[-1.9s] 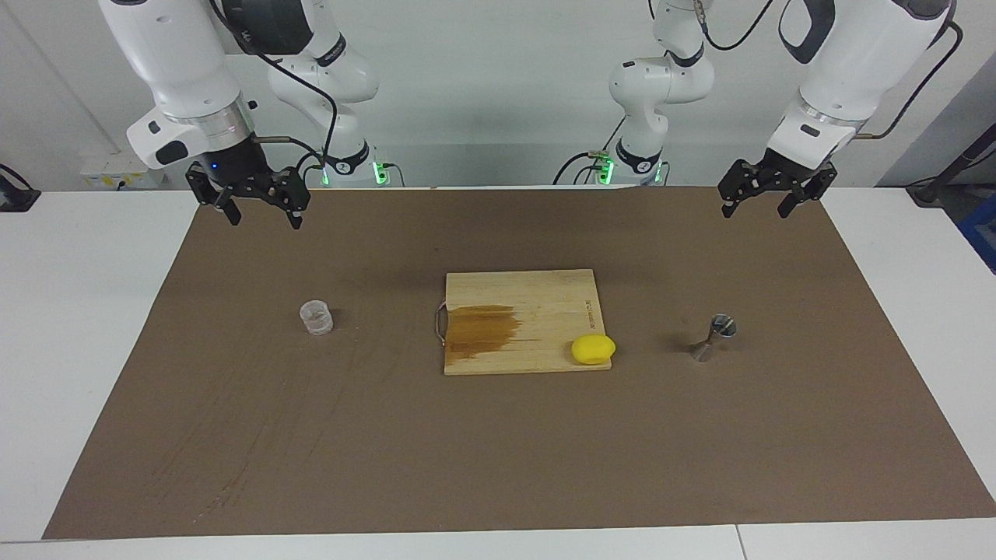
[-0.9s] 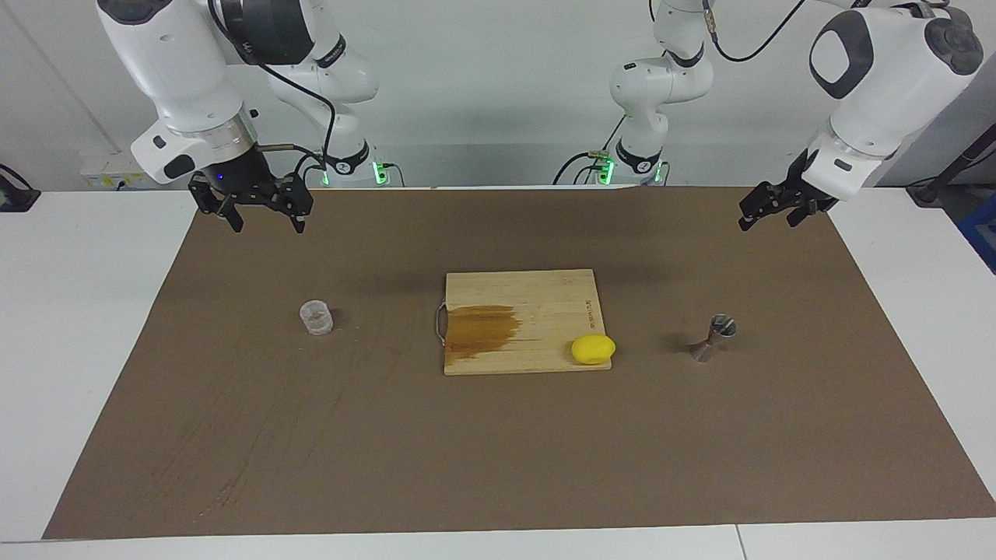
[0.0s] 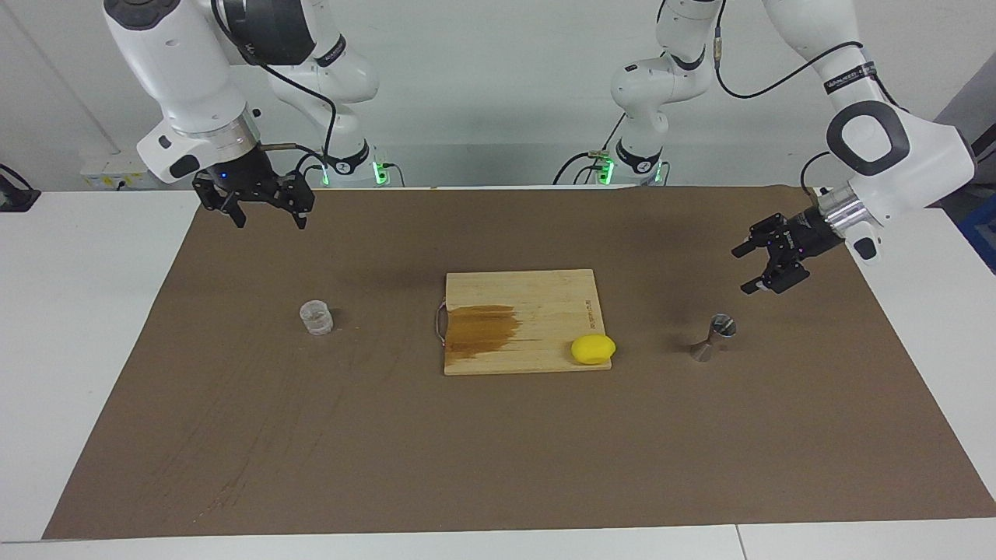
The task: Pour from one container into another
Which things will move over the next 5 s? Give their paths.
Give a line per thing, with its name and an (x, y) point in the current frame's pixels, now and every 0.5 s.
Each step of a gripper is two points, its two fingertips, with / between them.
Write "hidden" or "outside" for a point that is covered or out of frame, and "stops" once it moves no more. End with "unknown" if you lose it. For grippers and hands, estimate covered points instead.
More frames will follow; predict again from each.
metal jigger: (714, 338) (714, 338) (714, 338) (714, 338) (714, 338) (714, 338) (714, 338) (714, 338) (717, 339) (710, 344) (643, 330)
robot's left gripper: (746, 289)/(736, 256) (773, 319)/(735, 286) (758, 325)/(720, 294) (751, 334)/(712, 303) (742, 340)/(704, 311) (741, 342)/(705, 314) (741, 343)/(706, 316) (744, 345)/(708, 320) (734, 344)/(711, 328) (730, 347)/(708, 330) (660, 338)/(639, 317)
robot's right gripper: (244, 223)/(301, 224) (244, 223)/(301, 224) (244, 223)/(301, 224) (244, 223)/(301, 224) (244, 223)/(301, 224) (244, 223)/(301, 224) (244, 223)/(300, 225) (240, 222)/(285, 238) (271, 244)/(285, 280) (274, 284)/(271, 324) (287, 299)/(280, 338)

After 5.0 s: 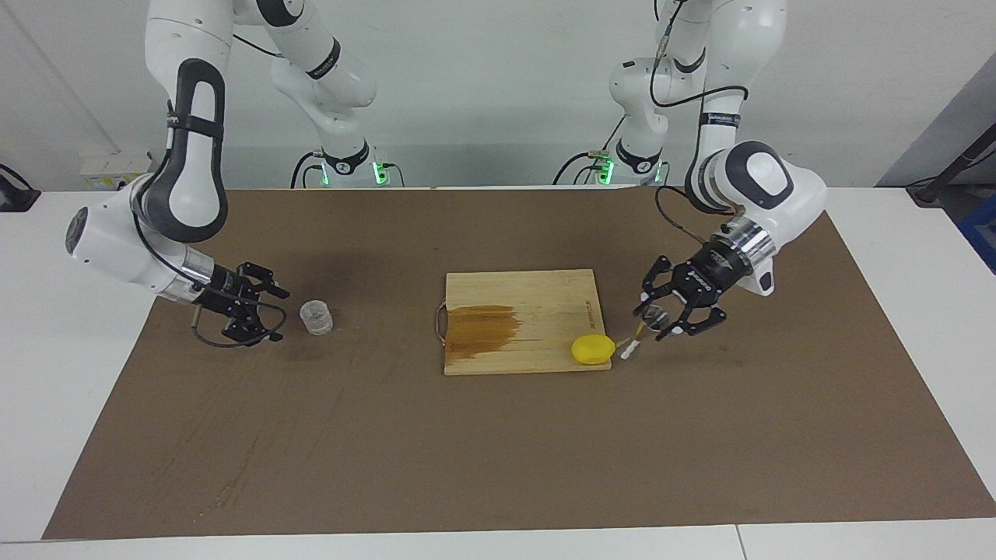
small clear glass cup: (316, 317) (316, 317) (316, 317) (316, 317) (322, 315) (348, 309) (381, 298) (408, 292) (443, 290) (460, 287) (467, 286)
metal jigger: (644, 330) (523, 302) (487, 298) (485, 304) stops
robot's left gripper: (661, 338)/(640, 317) (512, 307)/(498, 286) (483, 305)/(471, 284) (485, 319)/(473, 299) (486, 321)/(473, 301) (495, 327)/(473, 292) (507, 306)/(480, 269) (630, 332)/(596, 299) (702, 347)/(684, 321) (750, 314)/(759, 286) (739, 253)/(781, 241)
robot's right gripper: (287, 299)/(280, 338) (296, 305)/(288, 342) (320, 305)/(310, 342) (328, 313)/(320, 337) (321, 315)/(315, 334) (361, 306)/(357, 326) (386, 296)/(383, 316) (406, 291)/(405, 312) (439, 292)/(438, 313) (451, 291)/(453, 311) (459, 287)/(464, 306)

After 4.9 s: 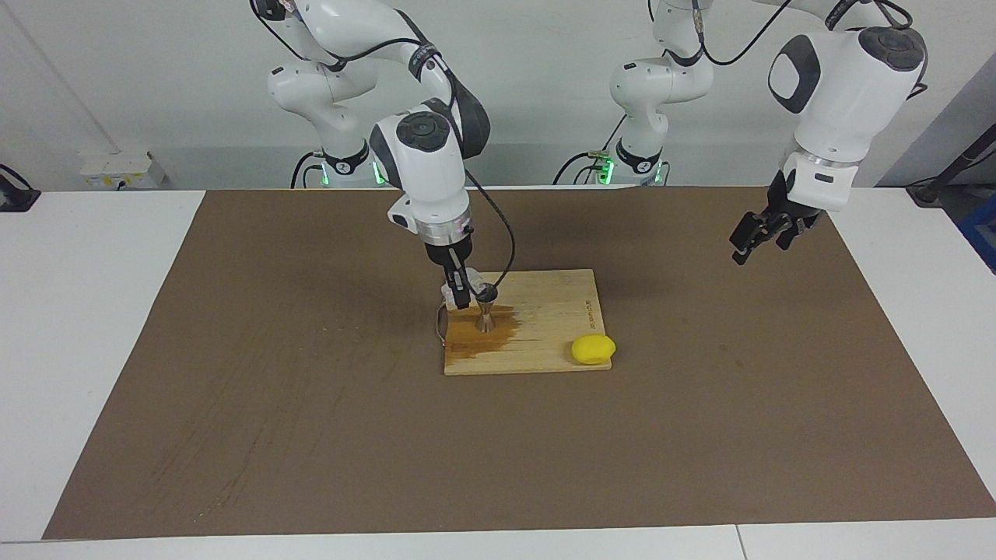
small clear glass cup: (467, 286) (468, 286) (468, 286) (468, 286) (467, 286) (468, 286) (470, 285) (469, 285) (464, 285) (429, 301) (378, 311)
robot's left gripper: (742, 260)/(781, 246) (740, 213)/(789, 207) (738, 214)/(787, 210) (739, 207)/(788, 204) stops
robot's right gripper: (458, 288)/(463, 307) (460, 287)/(468, 304) (461, 286)/(472, 303) (459, 287)/(470, 303) (458, 288)/(469, 304) (458, 288)/(469, 304) (464, 284)/(474, 301) (461, 286)/(468, 304) (455, 289)/(458, 309) (429, 300)/(425, 322) (385, 308)/(379, 331)

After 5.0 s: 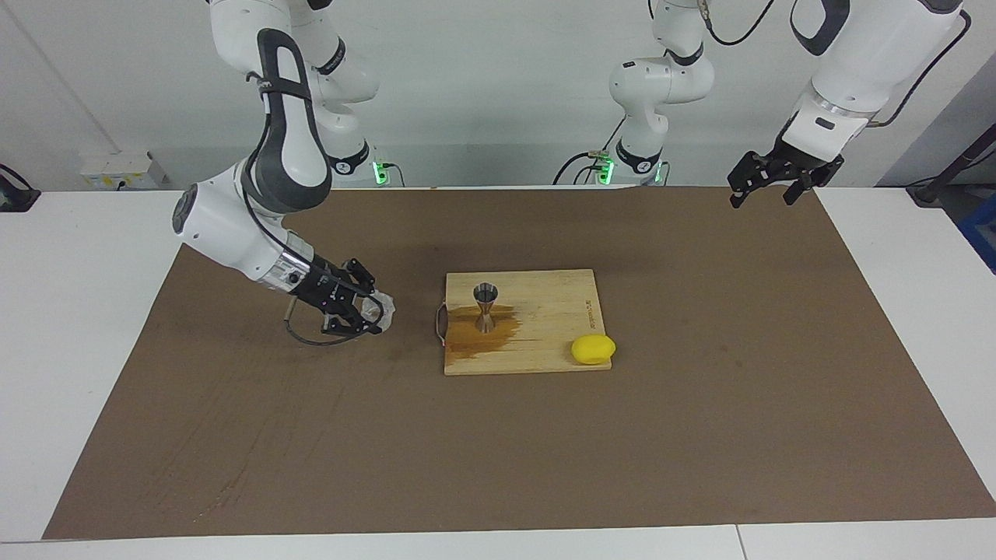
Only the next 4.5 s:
small clear glass cup: (378, 311) (339, 310) (308, 311) (293, 315) stops
robot's right gripper: (385, 308)/(379, 331) (348, 308)/(342, 329) (311, 309)/(306, 329) (303, 313)/(298, 332) (298, 317)/(292, 338) (273, 314)/(260, 347) (251, 294)/(249, 325) (288, 290)/(315, 308) (284, 279)/(327, 288) (239, 241)/(292, 248)

